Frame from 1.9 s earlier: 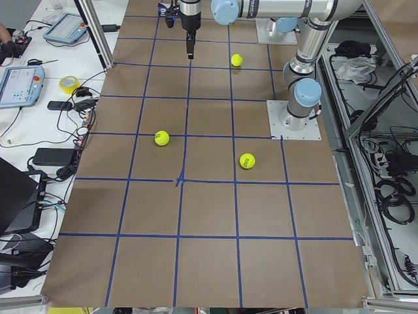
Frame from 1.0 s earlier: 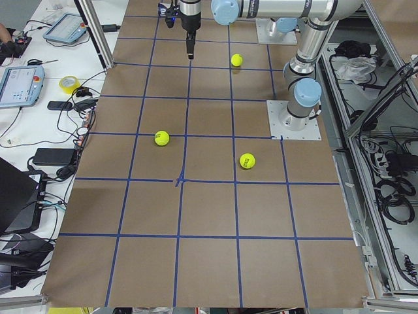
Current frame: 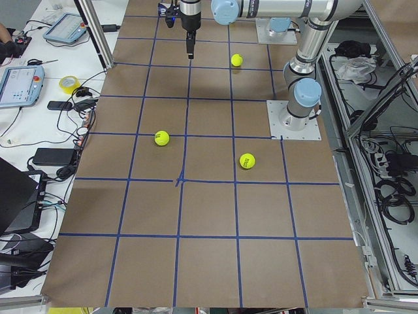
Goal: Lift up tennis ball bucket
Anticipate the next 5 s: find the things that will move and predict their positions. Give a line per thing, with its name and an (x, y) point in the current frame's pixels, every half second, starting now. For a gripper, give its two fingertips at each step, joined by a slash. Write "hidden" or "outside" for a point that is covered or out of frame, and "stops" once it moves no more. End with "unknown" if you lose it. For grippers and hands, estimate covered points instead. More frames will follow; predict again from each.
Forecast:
robot's right gripper: outside outside (169, 11)/(173, 3) (171, 15)/(173, 7) (172, 16)/(174, 9) (173, 18)/(175, 10) (174, 19)/(176, 11) (174, 19)/(176, 12) (174, 19)/(176, 12) (174, 17)/(175, 12) (171, 15)/(170, 11)

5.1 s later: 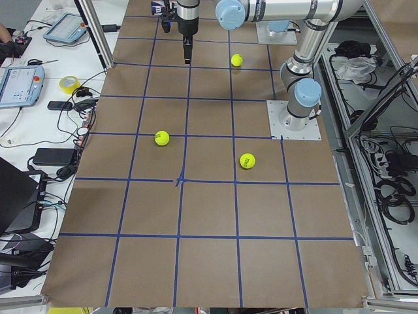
white and blue tennis ball can: (168, 9) (164, 22) (163, 38) (170, 54) (179, 71) (183, 78) (182, 78) (181, 79) stops
robot's left gripper: (188, 64)/(187, 49) (188, 74)/(187, 59) (189, 78)/(188, 62) (189, 80)/(188, 64) (190, 81)/(189, 65) (190, 80)/(189, 65) (190, 80)/(189, 65) (190, 80)/(189, 64) (190, 79)/(189, 64) (190, 80)/(189, 64) (190, 84)/(189, 68)
robot's right gripper: (169, 16)/(168, 12) (168, 29)/(164, 25) (168, 46)/(161, 42) (175, 63)/(166, 60) (185, 79)/(175, 77) (190, 82)/(179, 81) (189, 81)/(176, 79) (189, 82)/(176, 80) (190, 82)/(175, 79) (187, 77)/(172, 73) (183, 55)/(168, 50)

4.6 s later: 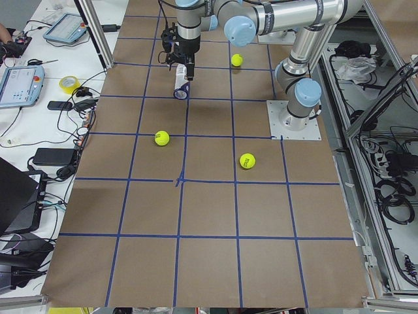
white and blue tennis ball can: (182, 82) (182, 82) (182, 82) (183, 82) (183, 82) (183, 82) (183, 82) (183, 82) (182, 81) (181, 80) (176, 75)
robot's left gripper: (190, 80)/(189, 64) (189, 84)/(188, 68) (180, 87)/(180, 69) (178, 94)/(178, 76) (178, 94)/(177, 77) (179, 95)/(179, 78) (182, 95)/(181, 78) (183, 94)/(182, 77) (183, 91)/(182, 80) (182, 87)/(181, 84) (172, 75)/(171, 72)
robot's right gripper: (187, 75)/(171, 71) (183, 49)/(168, 44) (184, 18)/(171, 13) (189, 1)/outside outside outside outside outside stops

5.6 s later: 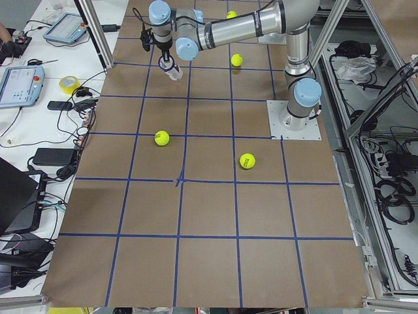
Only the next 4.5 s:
white and blue tennis ball can: (170, 68) (166, 68) (162, 69) (161, 71) (160, 72) stops
robot's left gripper: (167, 58)/(167, 58) (163, 57)/(163, 57) (161, 56)/(161, 56) (159, 57)/(159, 57) (161, 57)/(162, 52) (163, 51)/(165, 40) (164, 48)/(166, 36) (173, 56)/(174, 43) (186, 61)/(186, 48) (188, 62)/(188, 49)

